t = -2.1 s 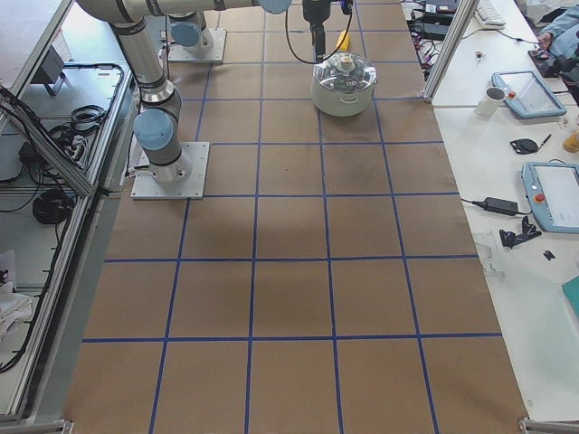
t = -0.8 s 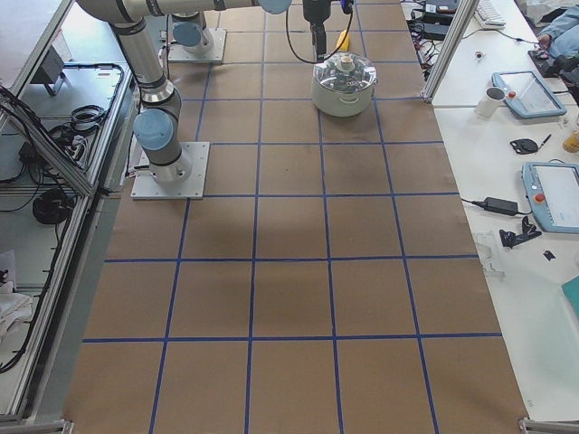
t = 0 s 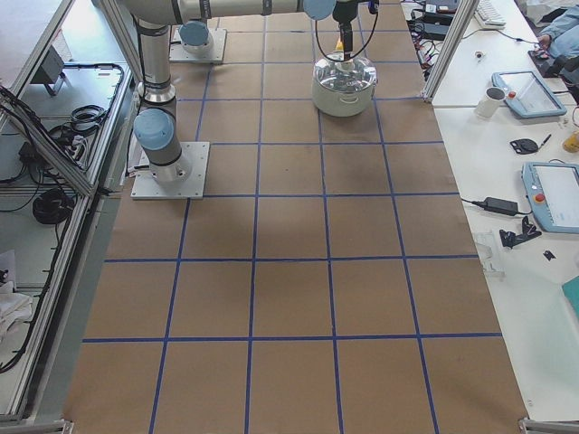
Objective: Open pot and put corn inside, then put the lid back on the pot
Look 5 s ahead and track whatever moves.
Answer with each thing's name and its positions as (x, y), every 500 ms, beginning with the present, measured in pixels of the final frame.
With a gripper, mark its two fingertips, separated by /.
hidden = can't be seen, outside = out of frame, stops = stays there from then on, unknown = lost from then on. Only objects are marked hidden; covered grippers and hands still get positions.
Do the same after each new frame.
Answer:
glass pot lid: (345, 71) (345, 71) (345, 71) (345, 71) (345, 71) (341, 65) (338, 58) (316, 60) (309, 63) (311, 66) (313, 68)
robot's left gripper: outside (351, 8)/(334, 14) (356, 18)/(339, 24) (355, 31)/(338, 35) (354, 36)/(337, 38) (354, 42)/(336, 44) (351, 46)/(335, 47) (349, 45)/(340, 46) (348, 24)/(340, 25) (345, 17)/(337, 20) (348, 33)/(340, 36)
robot's right gripper: (344, 44)/(347, 60) (349, 47)/(352, 63) (353, 55)/(356, 70) (350, 57)/(352, 71) (349, 60)/(351, 71) (350, 60)/(352, 67) (343, 45)/(345, 53) (323, 45)/(324, 54) (312, 48)/(314, 57) (318, 52)/(320, 62) (319, 53)/(321, 63)

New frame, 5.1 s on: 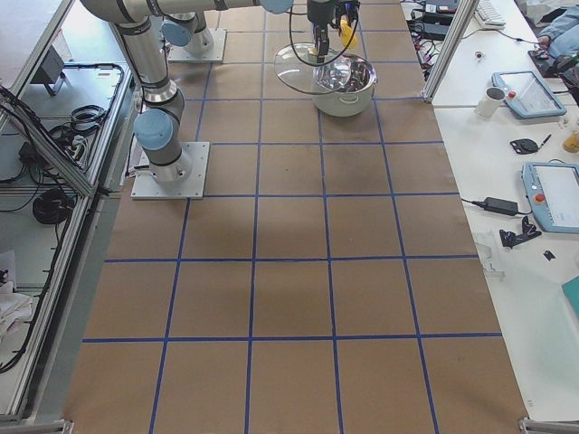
glass pot lid: (313, 69) (313, 69) (313, 69) (313, 69) (314, 68) (325, 64) (335, 60) (338, 65) (341, 67) stops
yellow corn cob: (347, 34) (345, 53) (342, 70) (340, 77) (338, 83) stops
robot's left gripper: (349, 36)/(341, 39) (350, 58)/(342, 61) (347, 68)/(340, 71) (349, 70)/(336, 75) (351, 57)/(333, 67) (349, 28)/(336, 39) (337, 3)/(330, 13) outside/(312, 1) outside outside outside
robot's right gripper: (319, 53)/(321, 63) (319, 53)/(321, 63) (319, 53)/(321, 63) (319, 53)/(321, 63) (319, 53)/(322, 63) (328, 51)/(330, 61) (341, 46)/(343, 54) (343, 51)/(345, 59) (345, 57)/(347, 65) (348, 59)/(350, 67) (350, 59)/(351, 67)

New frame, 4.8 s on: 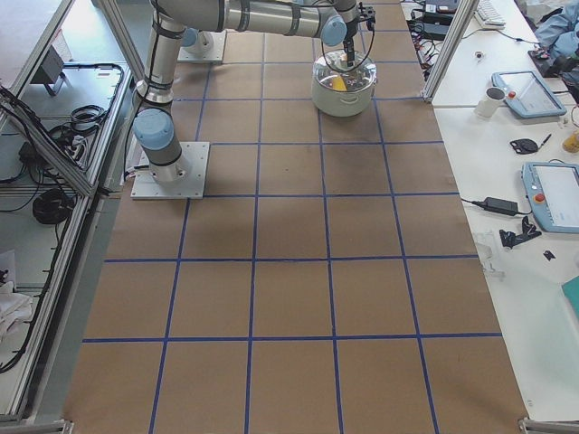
robot's right gripper: (350, 59)/(351, 67) (350, 60)/(351, 68) (350, 60)/(351, 68) (350, 60)/(352, 68) (350, 61)/(352, 69) (350, 62)/(352, 70) (349, 55)/(353, 69) (343, 44)/(347, 59) (319, 49)/(322, 65) (306, 51)/(308, 68) (305, 51)/(307, 68)

